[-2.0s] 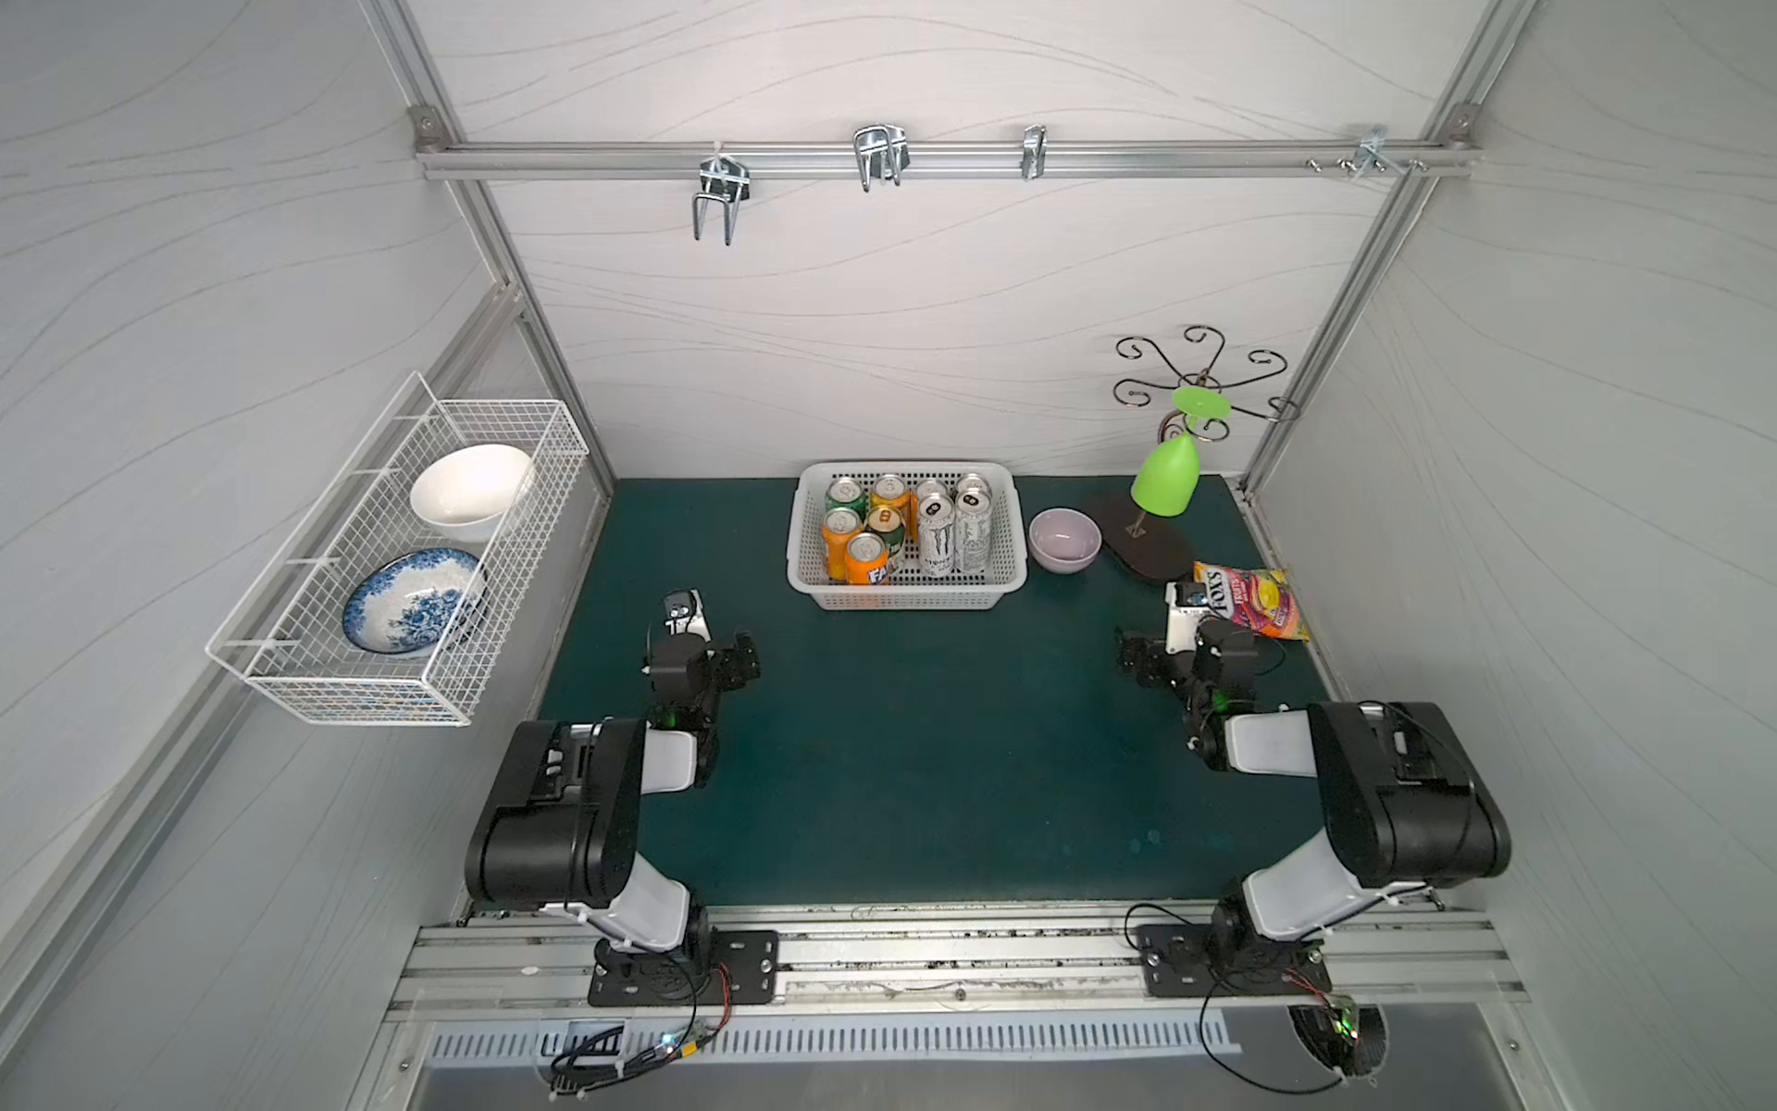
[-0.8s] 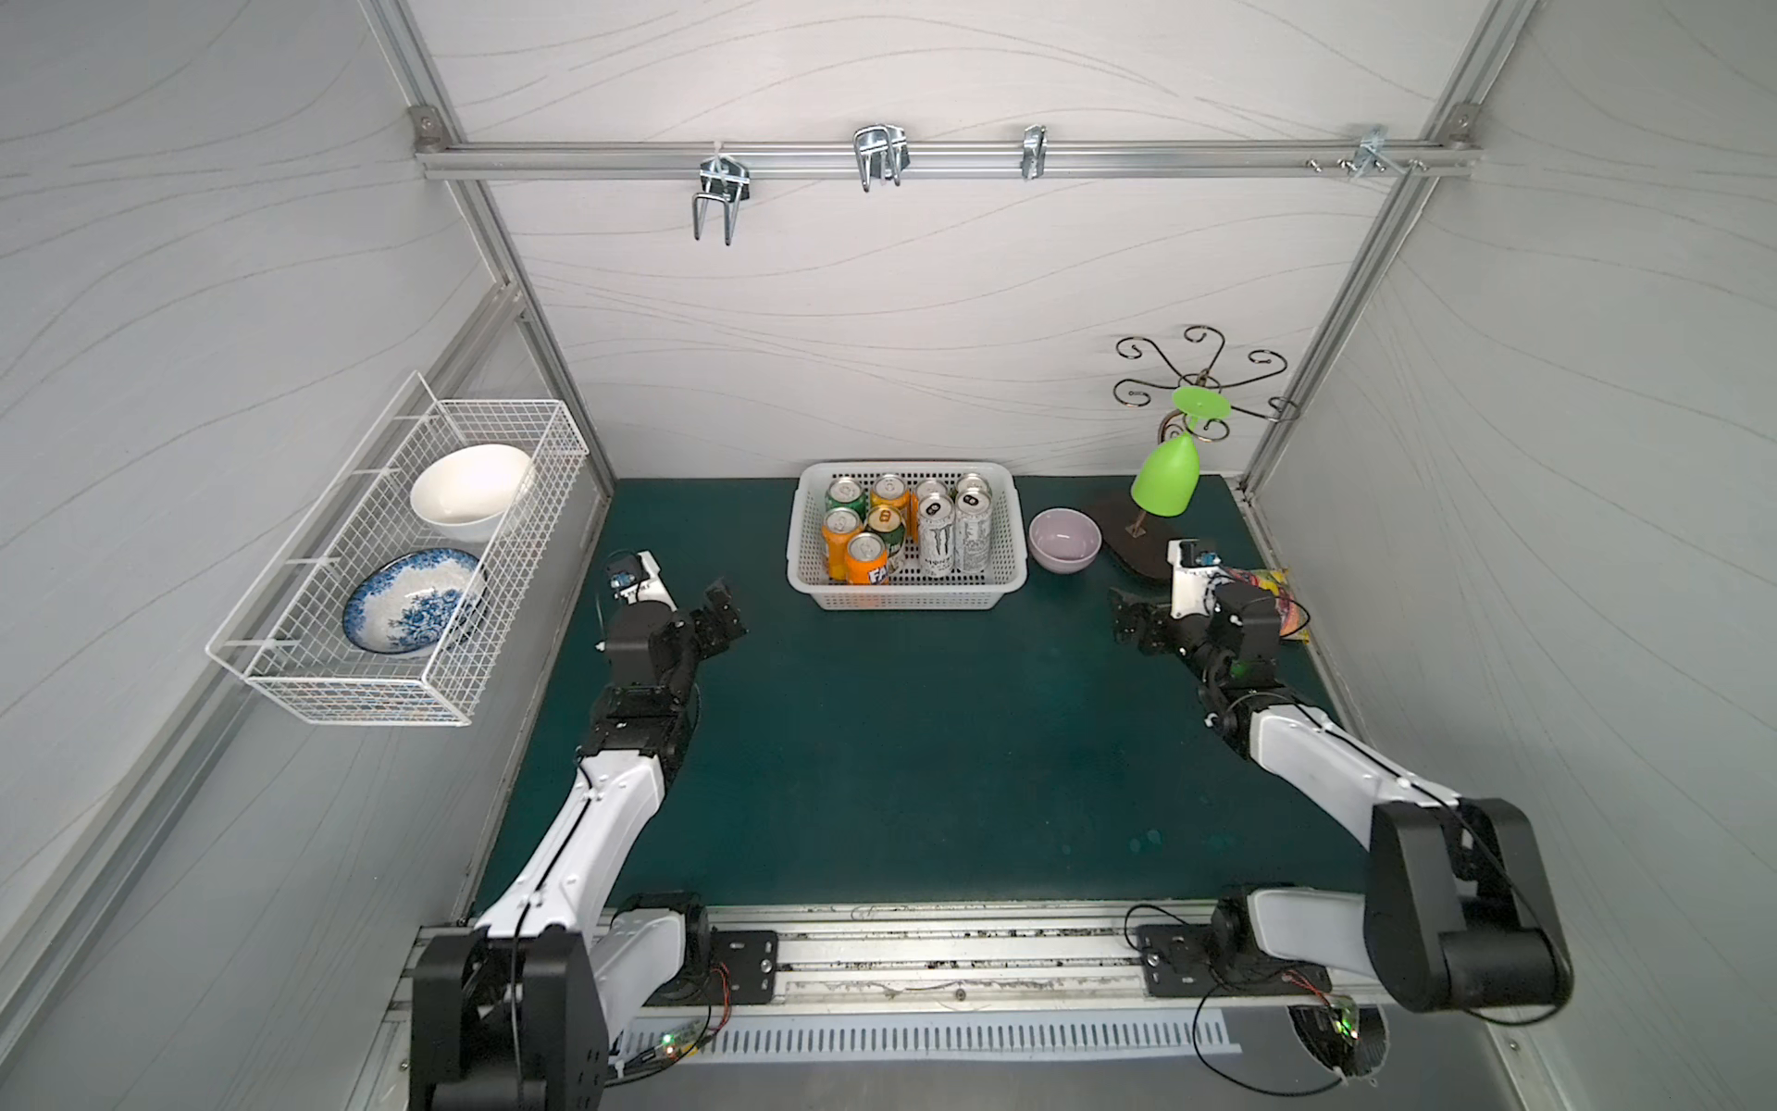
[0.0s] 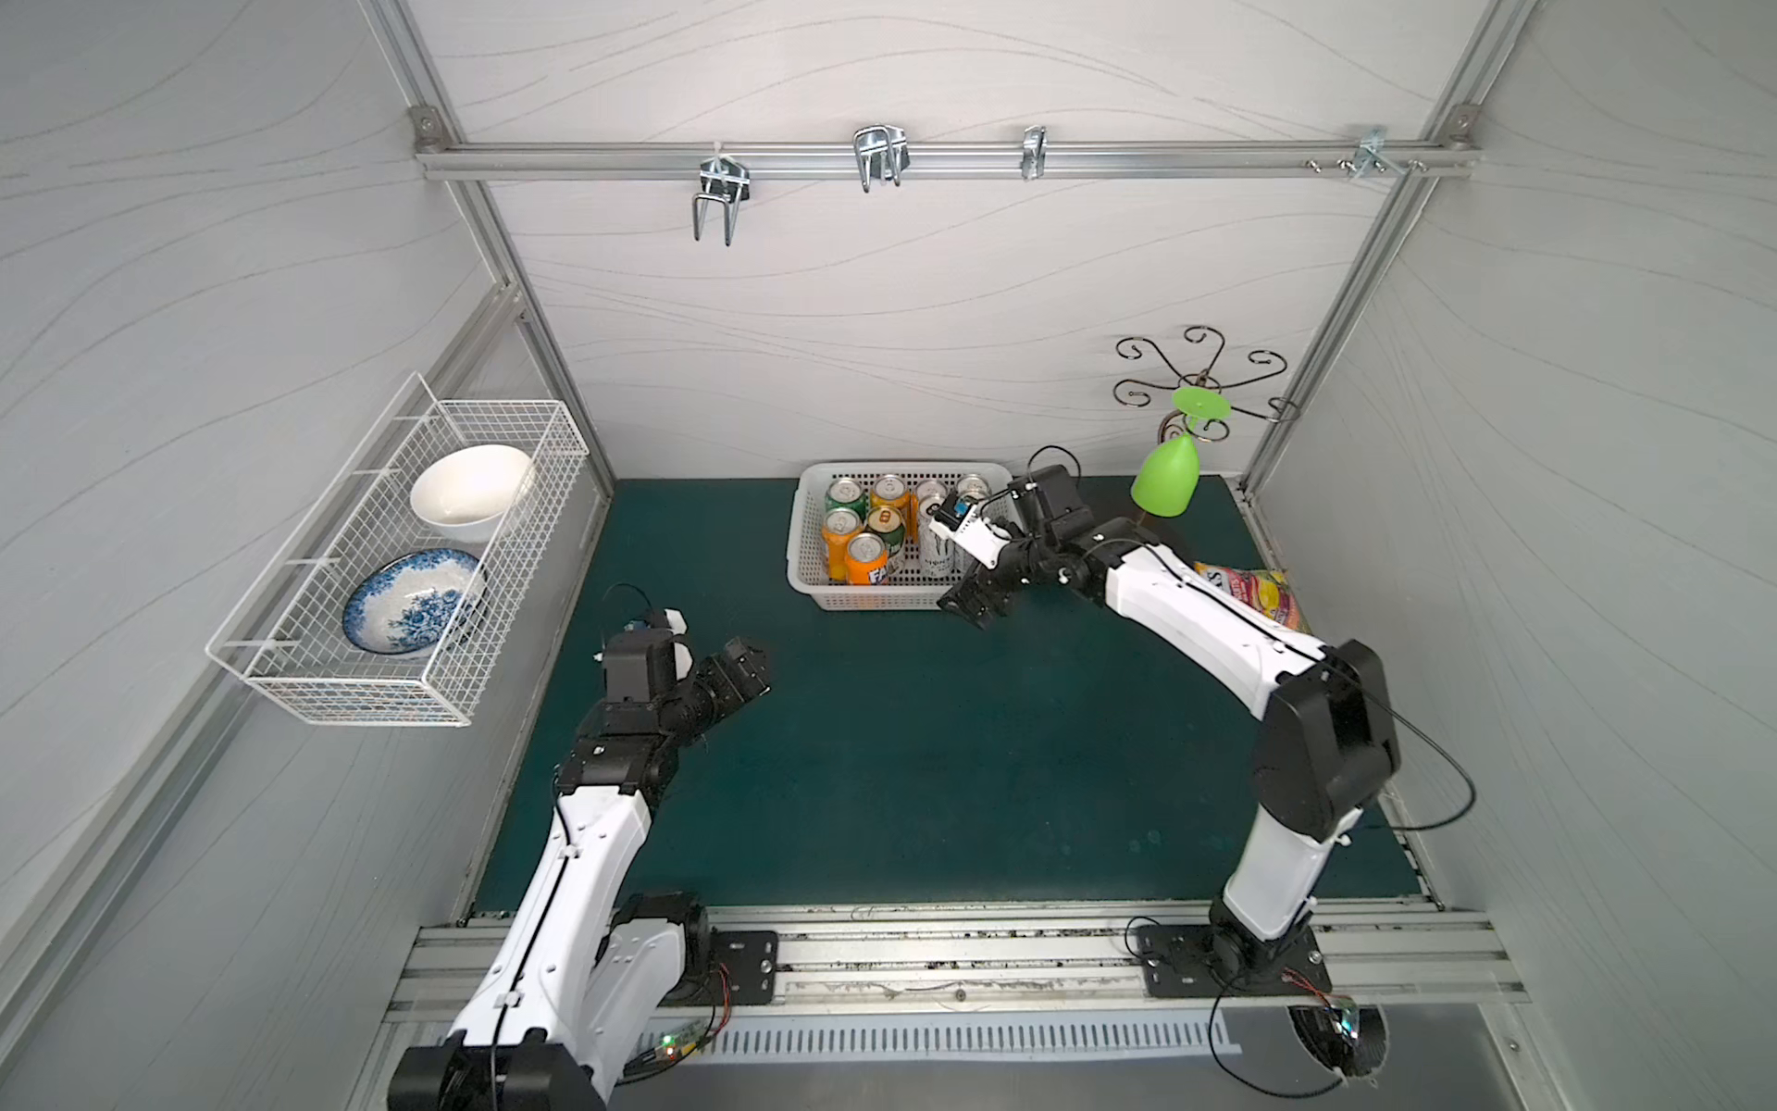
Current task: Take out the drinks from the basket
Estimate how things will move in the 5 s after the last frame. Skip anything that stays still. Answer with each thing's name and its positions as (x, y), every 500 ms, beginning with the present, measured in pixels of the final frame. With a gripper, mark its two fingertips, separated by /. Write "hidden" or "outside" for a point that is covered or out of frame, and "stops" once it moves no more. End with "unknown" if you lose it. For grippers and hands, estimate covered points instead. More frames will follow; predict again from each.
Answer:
white plastic basket: (908, 533) (908, 533) (908, 533) (908, 533) (908, 533) (913, 546) (928, 569) (940, 591) stops
tall silver can: (972, 531) hidden hidden hidden hidden hidden hidden (1013, 589) stops
tall silver can: (936, 536) (936, 536) (936, 536) (936, 536) (936, 536) (943, 546) (958, 569) (973, 591) stops
orange Fanta can: (866, 561) (866, 561) (866, 561) (866, 561) (866, 561) (874, 573) (887, 599) (898, 622) stops
yellow-orange can: (841, 542) (841, 542) (841, 542) (841, 542) (841, 542) (849, 554) (862, 577) (873, 600) stops
robot's left gripper: (717, 687)/(769, 653) (722, 690)/(773, 656) (723, 691)/(774, 657) (725, 694)/(776, 660) (725, 694)/(776, 660) (725, 695)/(776, 661) (723, 692)/(774, 659) (723, 692)/(774, 659) (722, 692)/(774, 659) (764, 674)/(805, 641) (799, 642)/(834, 609)
robot's right gripper: (941, 603)/(970, 553) (920, 620)/(929, 574) (921, 611)/(923, 581) (924, 602)/(925, 589) (924, 599)/(924, 592) (932, 612)/(932, 606) (946, 644)/(946, 637) (959, 672)/(959, 665) (962, 702)/(965, 663) (980, 648)/(1010, 584) (1082, 619)/(1136, 603)

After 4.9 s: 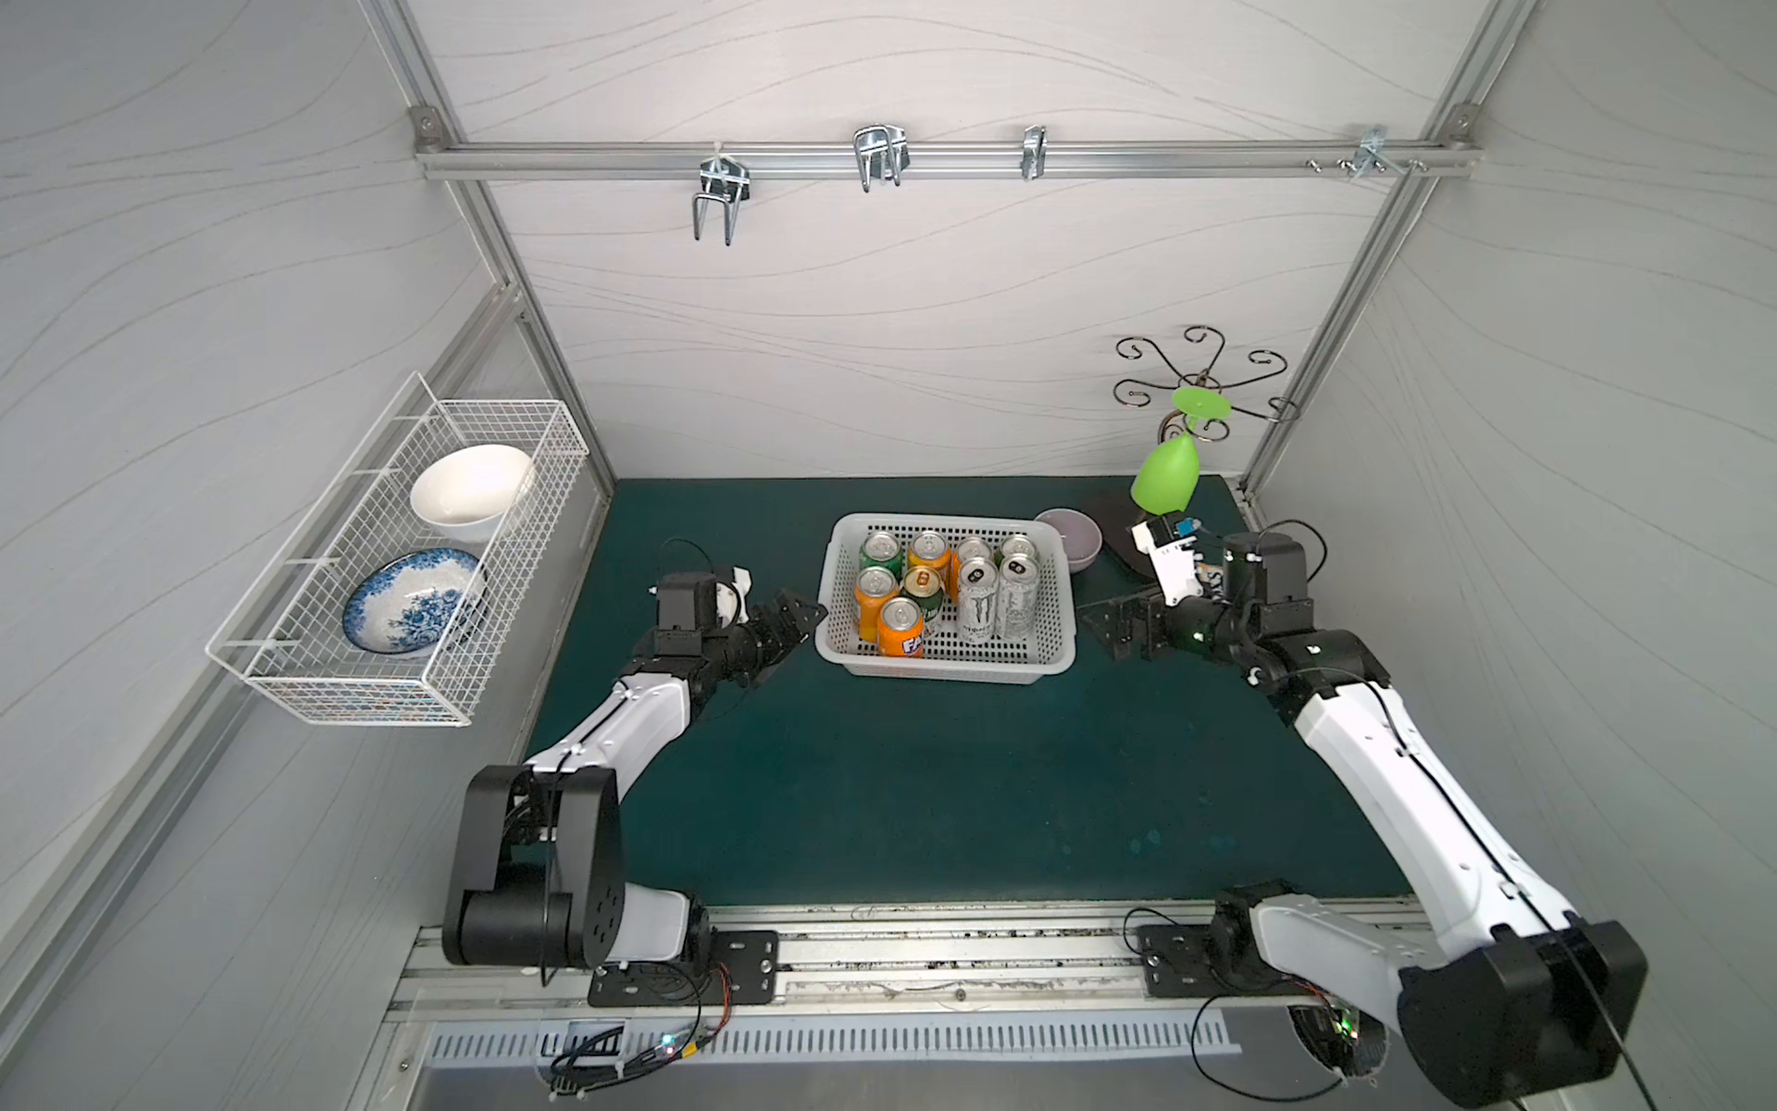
tall silver can: (1016, 594) (1016, 594) (1016, 594) (1016, 594) (1016, 594) (1016, 594) (1023, 589) (1037, 582) (1050, 605) (1061, 667) (1055, 701)
robot's left gripper: (792, 645)/(828, 612) (828, 637)/(864, 609) (828, 650)/(867, 622) (799, 652)/(846, 628) (768, 652)/(820, 627) stops
robot's right gripper: (1080, 613)/(1133, 593) (1084, 625)/(1139, 614) (1044, 596)/(1095, 577) (1010, 599)/(1053, 559) (1005, 594)/(1033, 558) (1009, 591)/(1029, 566) (1015, 593)/(1038, 569) (1037, 565)/(1066, 542) (1055, 582)/(1088, 554) (1064, 663)/(1097, 636) (1054, 695)/(1086, 671)

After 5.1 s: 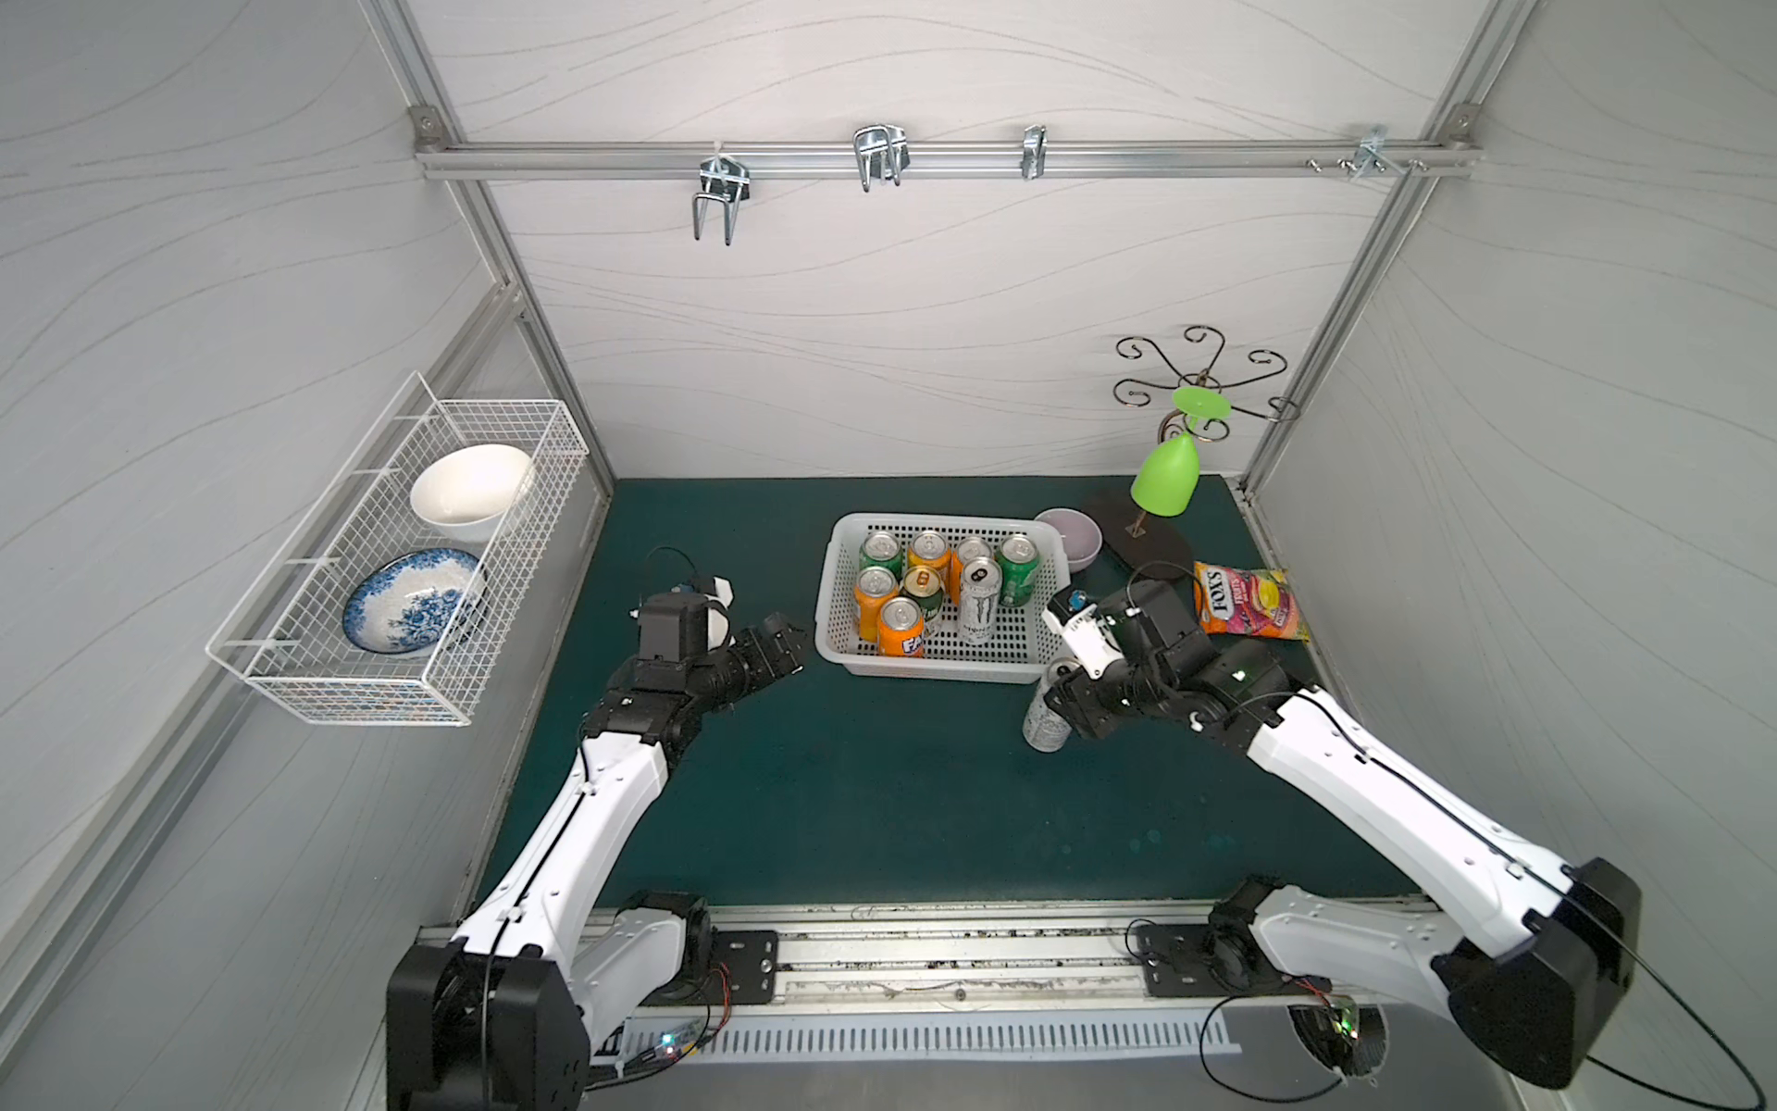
tall silver can: (977, 600) (977, 600) (977, 600) (977, 600) (977, 600) (977, 600) (977, 600) (977, 600) (989, 605) (980, 608) (978, 667)
robot's left gripper: (759, 660)/(809, 634) (759, 660)/(810, 634) (759, 661)/(810, 634) (759, 660)/(809, 634) (770, 660)/(818, 631) (787, 652)/(831, 623) (802, 645)/(842, 615) (803, 642)/(843, 612) (784, 639)/(828, 612) (769, 654)/(817, 627) (767, 657)/(816, 631)
robot's right gripper: (1050, 697)/(1082, 673) (1035, 691)/(1067, 669) (1032, 694)/(1063, 671) (1017, 678)/(1070, 637) (989, 610)/(1041, 573) (961, 602)/(1004, 570) (963, 599)/(995, 573) (966, 596)/(992, 574) (978, 600)/(1006, 577) (975, 604)/(1007, 576) (971, 685)/(1004, 654)

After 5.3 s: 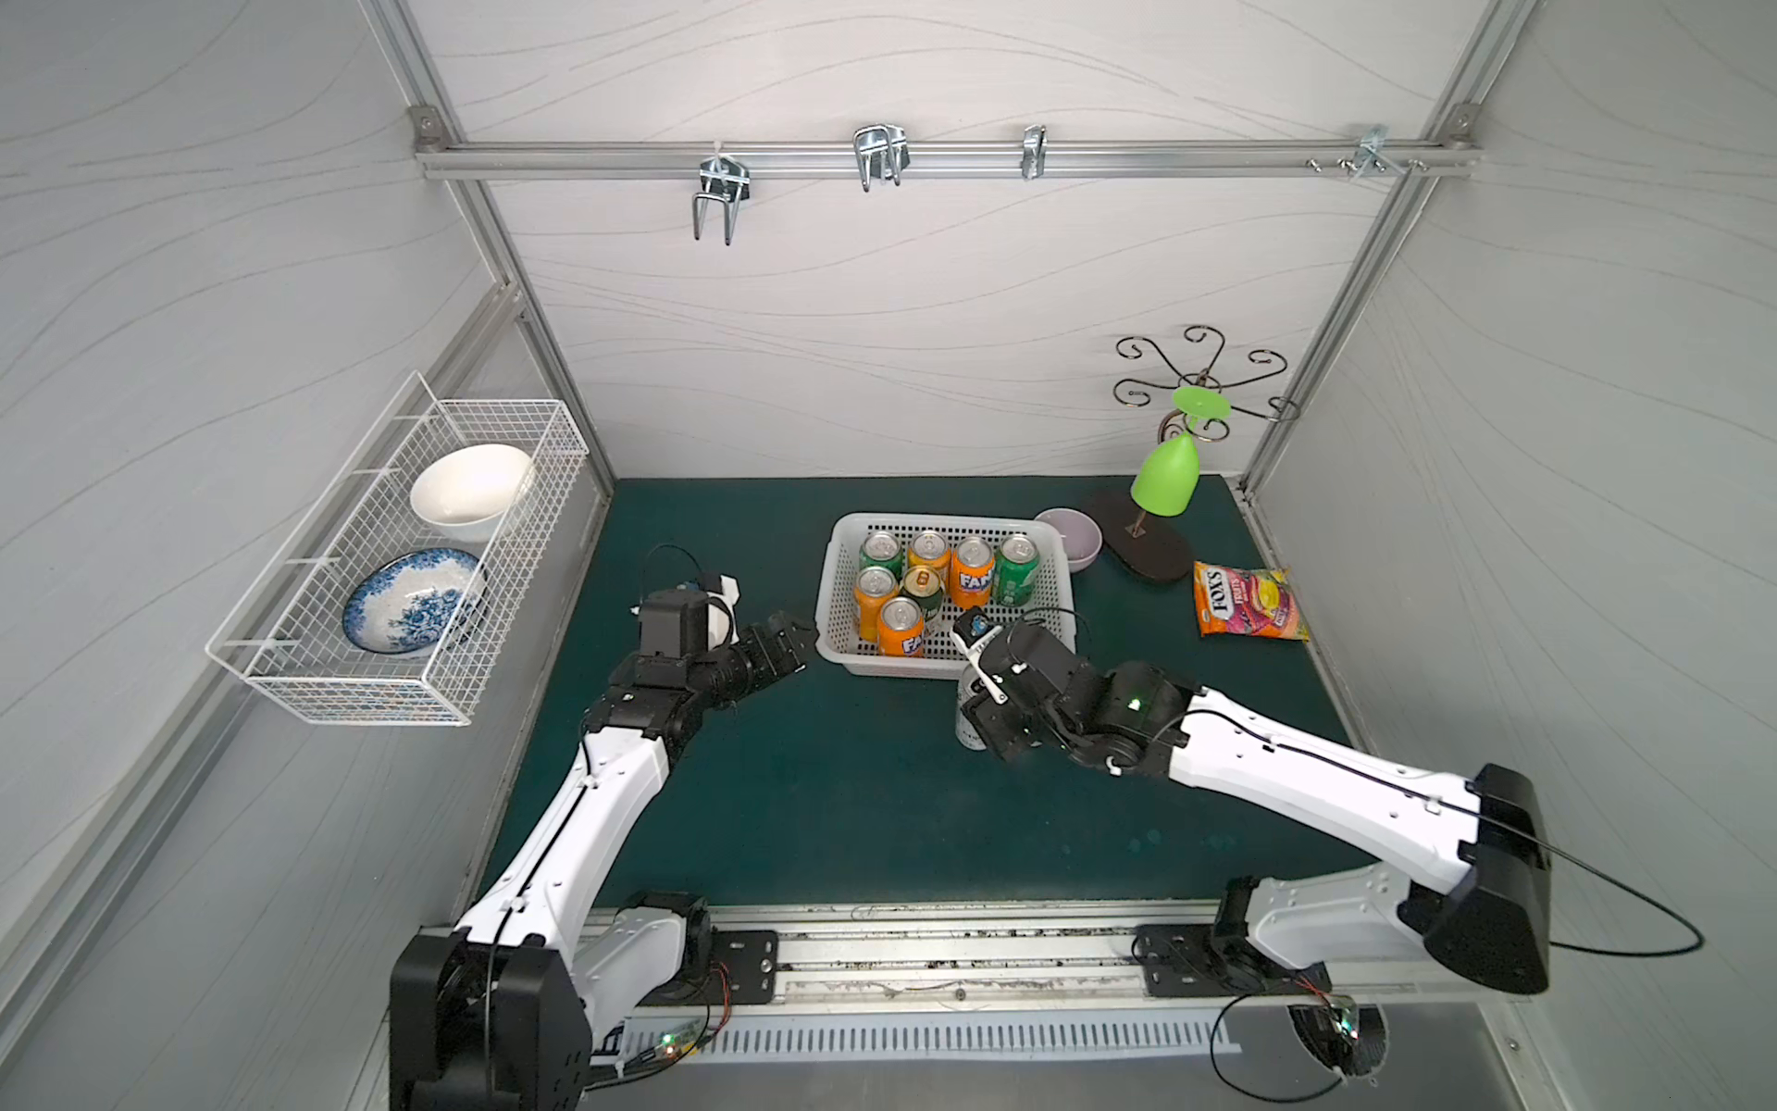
robot's left gripper: (767, 659)/(816, 633) (767, 662)/(816, 635) (768, 663)/(817, 636) (767, 665)/(816, 638) (777, 627)/(840, 613) (843, 600)/(913, 613) (867, 616)/(930, 633) (878, 627)/(931, 642) (883, 623)/(926, 636) (879, 605)/(925, 618) (858, 600)/(908, 613)
robot's right gripper: (969, 705)/(1003, 678) (951, 703)/(985, 680) (956, 694)/(991, 675) (952, 687)/(997, 664) (949, 641)/(1013, 603) (1090, 608)/(1162, 591) (1121, 637)/(1192, 627) stops

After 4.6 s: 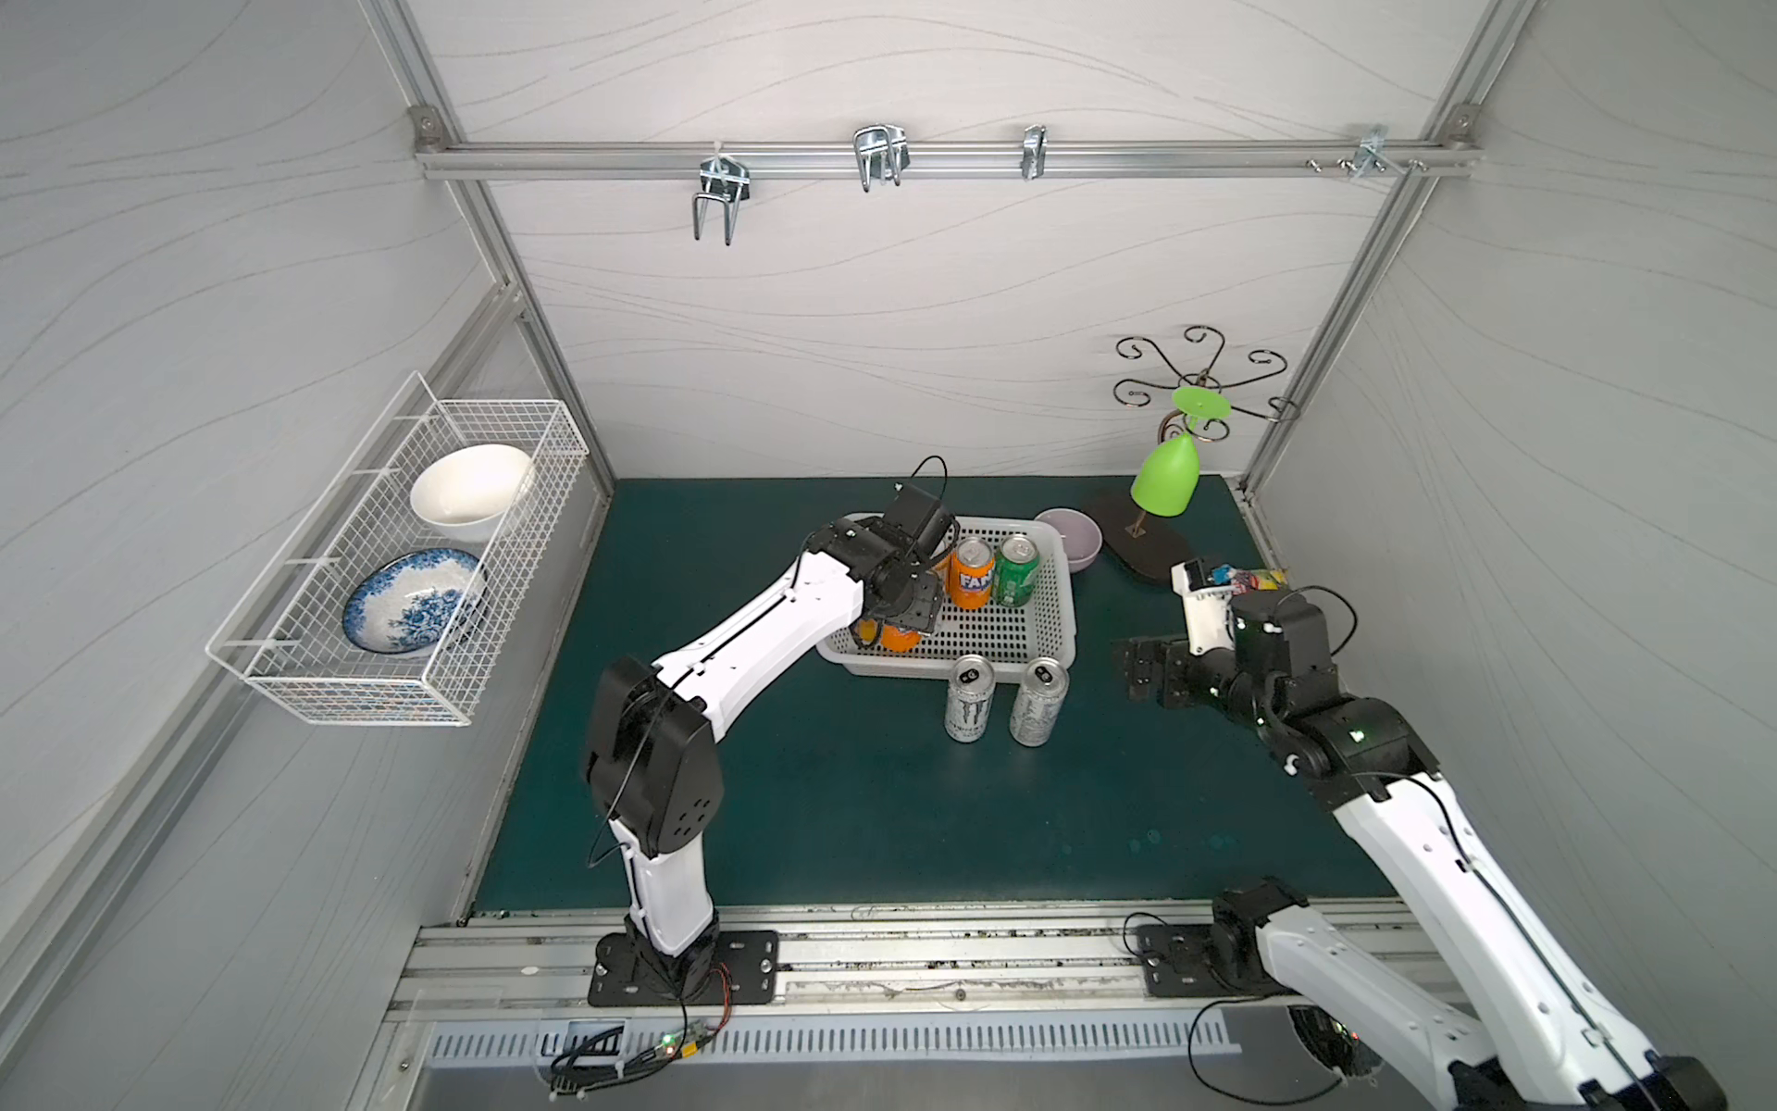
orange Fanta can: (900, 619) (876, 640) (881, 693) (896, 708) stops
robot's left gripper: (876, 597)/(923, 610) (852, 611)/(902, 624) (854, 682)/(902, 699) (878, 684)/(924, 703) (887, 698)/(931, 718) (890, 695)/(934, 715) (888, 693)/(935, 714) (876, 675)/(937, 701) (849, 599)/(918, 625) (835, 588)/(889, 605) (847, 594)/(898, 613)

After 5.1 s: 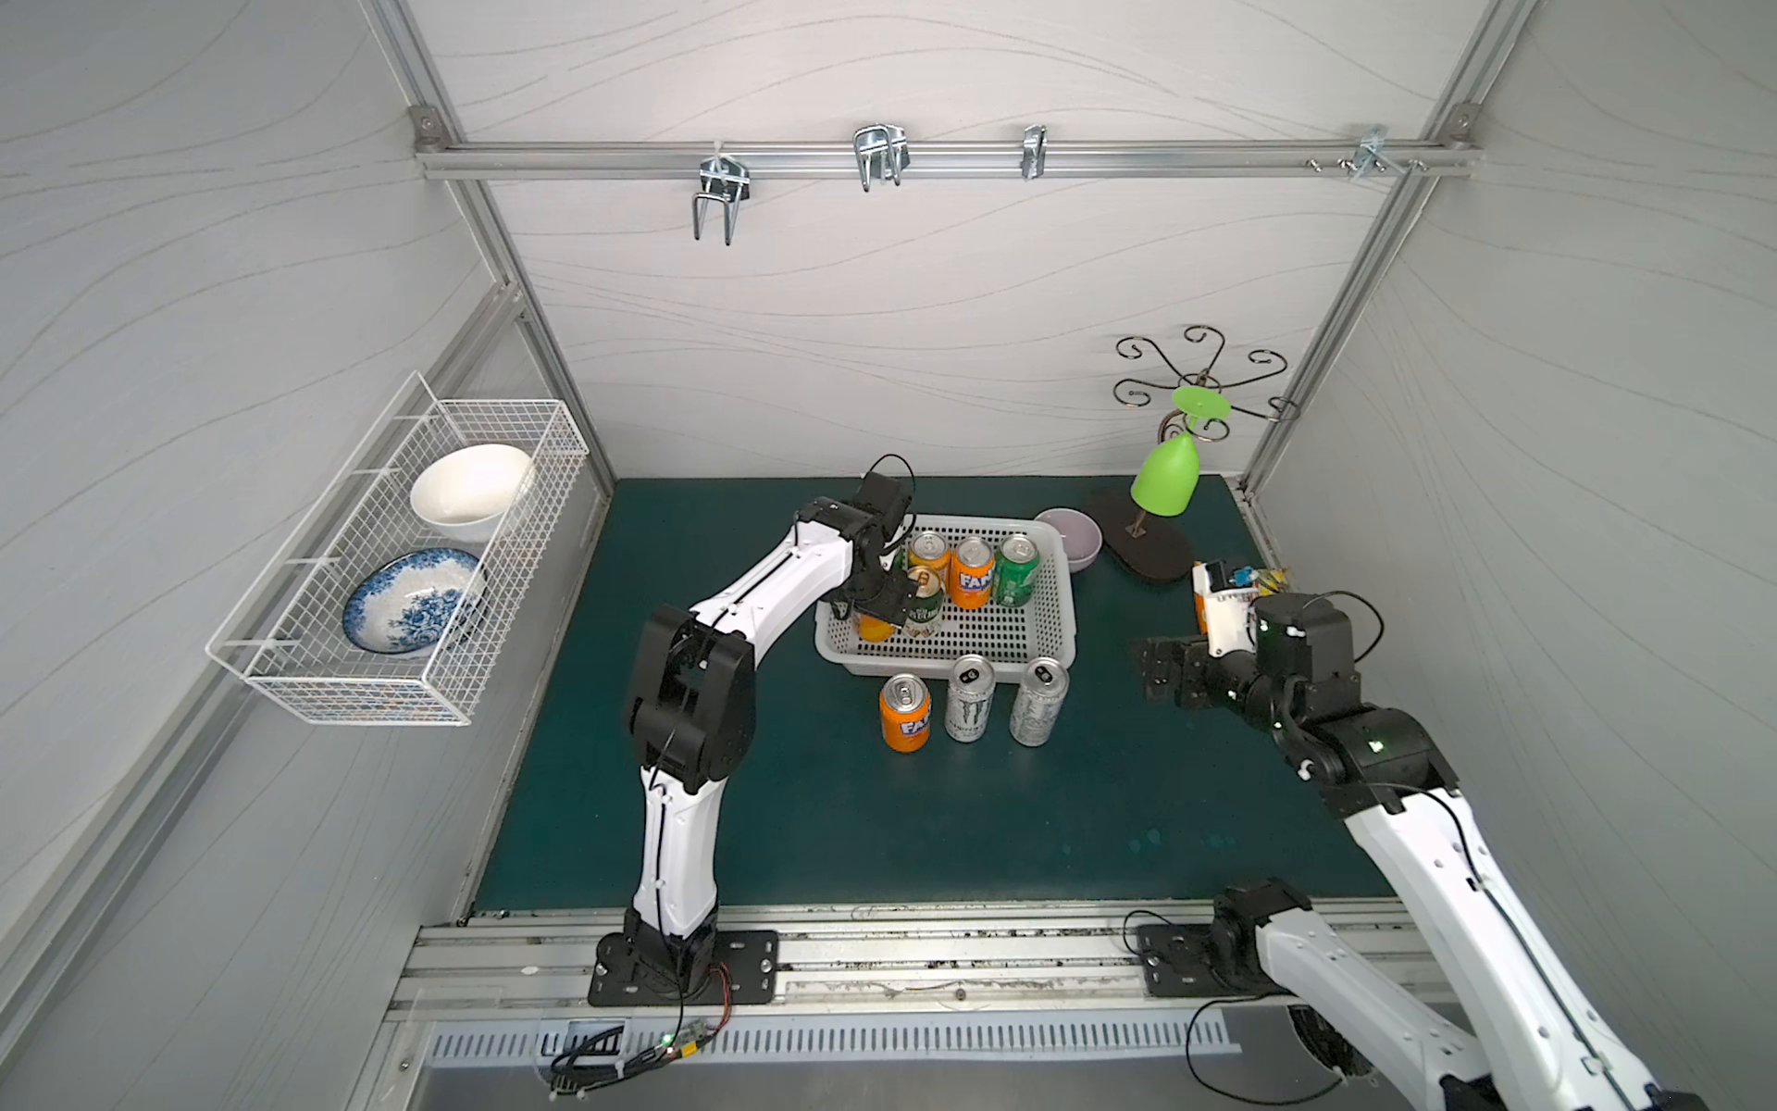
yellow-orange can: (875, 603) (875, 603) (873, 600) (868, 594) (855, 592) (830, 640) (816, 703) (831, 702) stops
robot's left gripper: (846, 595)/(897, 615) (854, 594)/(901, 615) (862, 590)/(900, 608) (853, 593)/(893, 609) (834, 561)/(880, 576) (798, 619)/(848, 633) (792, 683)/(841, 696) (808, 689)/(855, 701) (813, 696)/(859, 705) (812, 695)/(862, 705) (800, 681)/(865, 693)

